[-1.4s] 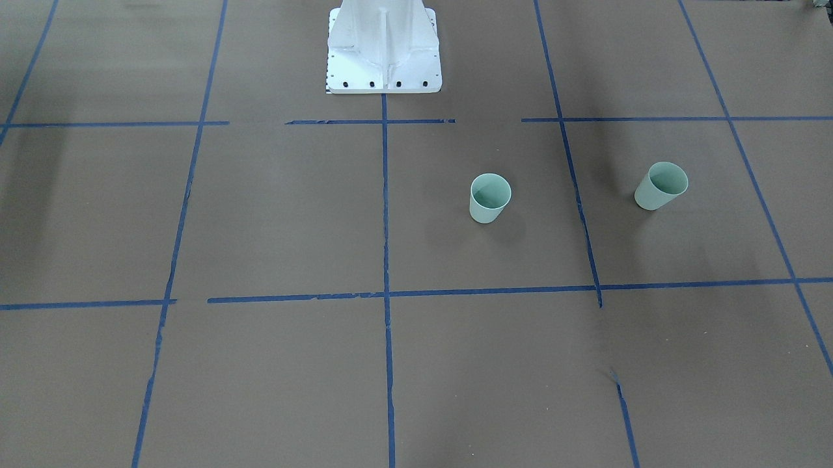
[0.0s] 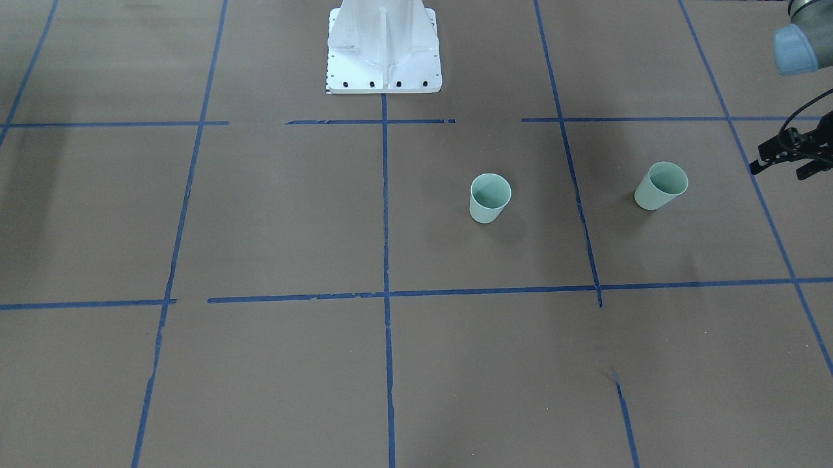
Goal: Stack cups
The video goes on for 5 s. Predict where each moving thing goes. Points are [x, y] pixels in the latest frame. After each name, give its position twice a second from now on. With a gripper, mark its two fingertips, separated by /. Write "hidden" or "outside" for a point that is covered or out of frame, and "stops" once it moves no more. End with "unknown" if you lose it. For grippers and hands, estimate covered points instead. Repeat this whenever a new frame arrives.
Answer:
mint green cup: [661, 186] [661, 186] [661, 186] [661, 186] [649, 185] [606, 190] [567, 187] [530, 182] [496, 177] [494, 182] [493, 187]
robot's left gripper: [798, 176]/[754, 170] [739, 183]/[699, 184] [709, 179]/[672, 182] [687, 184]/[671, 186] [671, 184]/[669, 184] [632, 185]/[631, 185] [564, 187]/[563, 187] [524, 175]/[523, 176] [516, 172]/[515, 172] [535, 174]/[509, 181] [589, 166]/[544, 174]

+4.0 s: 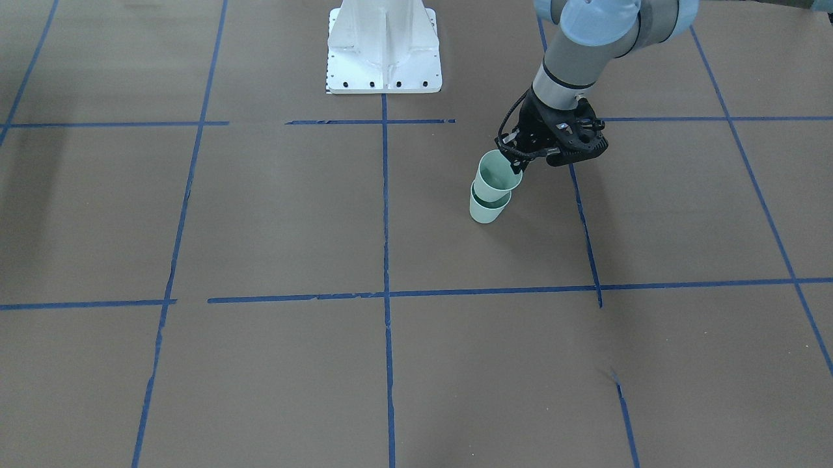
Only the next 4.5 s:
robot's left gripper: [516, 171]/[515, 172] [532, 174]/[510, 181] [581, 165]/[537, 174] [724, 169]/[674, 165] outside/[831, 141] outside stops

